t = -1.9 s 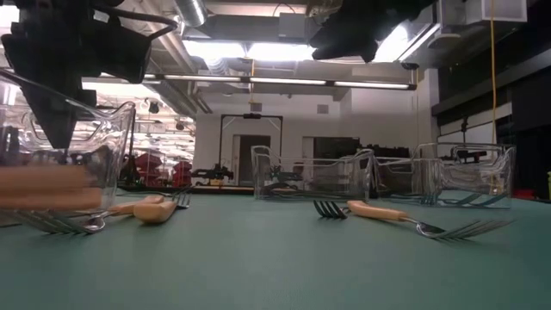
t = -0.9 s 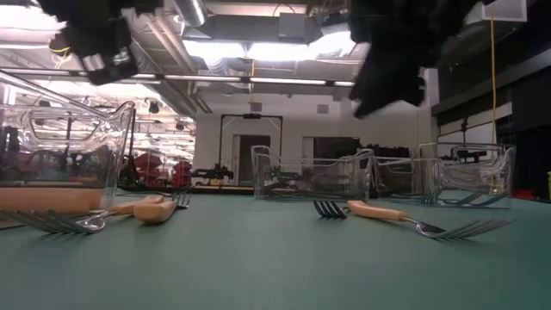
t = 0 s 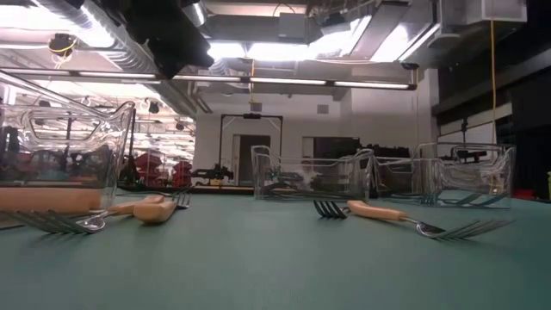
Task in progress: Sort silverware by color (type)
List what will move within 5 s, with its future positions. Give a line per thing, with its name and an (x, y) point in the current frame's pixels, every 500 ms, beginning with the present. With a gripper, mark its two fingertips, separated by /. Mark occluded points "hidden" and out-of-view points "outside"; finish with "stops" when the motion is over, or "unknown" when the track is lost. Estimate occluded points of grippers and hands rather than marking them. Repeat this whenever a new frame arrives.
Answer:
robot's left gripper: (212, 61)/(209, 50) (213, 62)/(210, 51) (214, 64)/(212, 53) (214, 64)/(212, 53) (214, 64)/(212, 53) (214, 64)/(212, 53) (215, 63)/(212, 53) (218, 64)/(217, 54) stops
robot's right gripper: outside outside outside outside outside outside outside outside (452, 56)/(452, 56) (427, 69)/(427, 69) (427, 108)/(427, 108)

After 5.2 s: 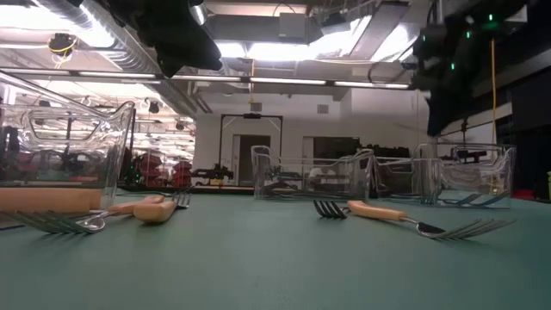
robot's left gripper: (221, 65)/(220, 56) (221, 65)/(220, 56) (221, 65)/(220, 56) (222, 67)/(222, 59) (223, 70)/(224, 61) (223, 97)/(227, 91) (170, 143)/(174, 143) (156, 148)/(160, 148) (149, 167)/(153, 167) (143, 187)/(146, 189) (142, 191)/(145, 193)
robot's right gripper: (430, 134)/(430, 134) (436, 174)/(436, 174) (444, 191)/(444, 191) stops

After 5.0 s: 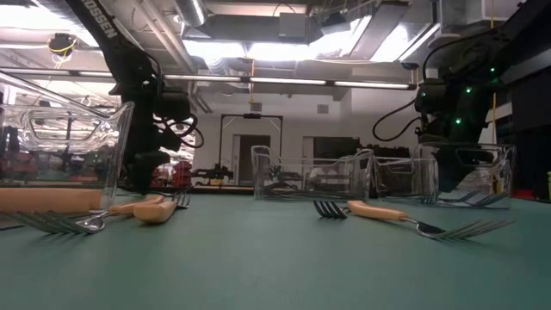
grey knife: (143, 192) (143, 192) (143, 192) (143, 190) (145, 182) (147, 174) (161, 158) (195, 133) (228, 107) (251, 99) (267, 104)
robot's left gripper: (142, 191)/(145, 193) (143, 194)/(146, 195) (139, 195)/(142, 196) (140, 195)/(143, 196) (142, 195)/(142, 195) (146, 187)/(146, 187) (171, 152)/(171, 152) (219, 114)/(219, 114) (243, 75)/(243, 75) (283, 91)/(283, 91) (291, 105)/(290, 105)
robot's right gripper: (442, 190)/(445, 191) (442, 190)/(445, 191) (442, 190)/(445, 191) (442, 190)/(445, 191) (442, 181)/(445, 181) (423, 141)/(426, 143) (405, 123)/(408, 126) (367, 98)/(369, 103) (325, 54)/(327, 62) (299, 65)/(306, 86) (302, 79)/(310, 103)

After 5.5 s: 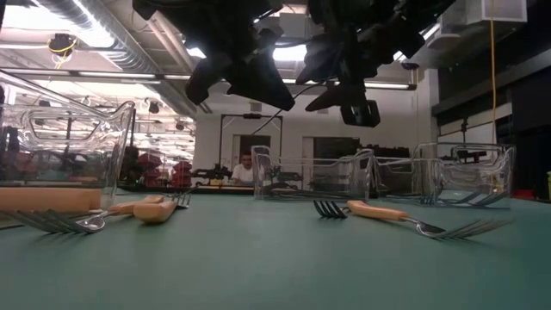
grey knife: (283, 108) (281, 108) (278, 108) (279, 106) (301, 90) (358, 85) (413, 110) (443, 143) (449, 164) (455, 186) (458, 199)
robot's left gripper: (291, 105)/(291, 105) (291, 105)/(291, 105) (292, 103)/(290, 106) (299, 93)/(296, 97) (300, 63)/(299, 66) stops
robot's right gripper: (299, 84)/(308, 107) (303, 93)/(305, 97) (304, 96)/(304, 96) (303, 97)/(303, 97) (316, 84)/(316, 85) (365, 82)/(365, 82) (417, 108)/(417, 108) (440, 153)/(440, 153) (452, 185)/(452, 185) (455, 199)/(455, 199) (454, 199)/(457, 199)

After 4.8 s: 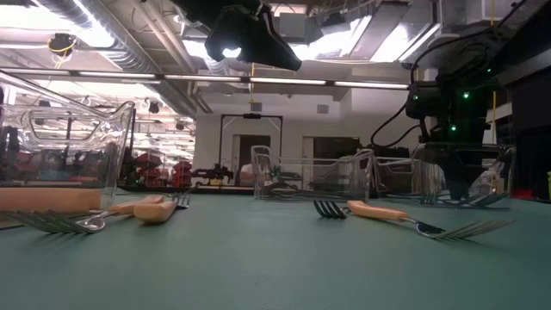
robot's left gripper: (299, 63)/(299, 65) (299, 63)/(299, 65) (301, 62)/(301, 61) (286, 66)/(288, 60) (213, 97)/(215, 90) (210, 116)/(213, 110) (212, 136)/(204, 134) (203, 176)/(191, 175) (201, 175)/(195, 175) (206, 175)/(204, 175) (208, 182)/(206, 182)

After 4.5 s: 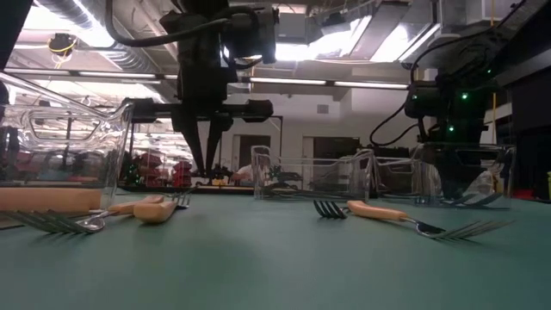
wooden-handled fork: (164, 208) (164, 208) (164, 208) (164, 208) (164, 208) (164, 208) (164, 208) (164, 208) (164, 208) (166, 209) (198, 199)
robot's left gripper: (206, 175)/(204, 175) (208, 182)/(206, 182) (219, 180)/(215, 181) (230, 179)/(216, 181) (207, 182)/(193, 182) (198, 181)/(183, 181) (183, 193)/(168, 192) (186, 200)/(170, 200) (184, 206)/(168, 206) (184, 211)/(175, 211) (185, 210)/(182, 210)
robot's right gripper: (447, 198)/(453, 198) (447, 198)/(453, 198) (447, 198)/(453, 198) (447, 198)/(453, 198) (447, 198)/(453, 198) (445, 178)/(451, 179) (416, 144)/(421, 147) (385, 114)/(389, 118) (381, 107)/(384, 112) stops

